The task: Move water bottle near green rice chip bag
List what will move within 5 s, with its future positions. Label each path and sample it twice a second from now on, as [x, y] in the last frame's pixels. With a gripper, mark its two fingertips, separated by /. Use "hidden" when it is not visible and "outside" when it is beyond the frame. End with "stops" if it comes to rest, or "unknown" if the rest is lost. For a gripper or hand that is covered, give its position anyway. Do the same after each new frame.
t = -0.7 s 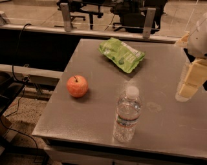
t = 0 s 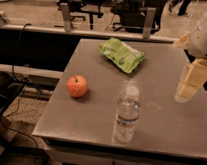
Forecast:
clear plastic water bottle: [127, 115] [127, 115] [127, 115] [127, 115] [127, 115] [127, 115] [127, 116] [130, 101] [132, 87] [135, 74] [137, 65]
robot gripper: [173, 46]/[180, 100] [163, 52]/[175, 109] [149, 61]/[164, 120] [135, 69]/[152, 131] [127, 73]/[146, 137] [122, 80]/[140, 138] [118, 95]/[127, 127] [122, 83]/[128, 108] [126, 71]/[129, 89] [129, 60]/[131, 73] [132, 53]/[133, 63]

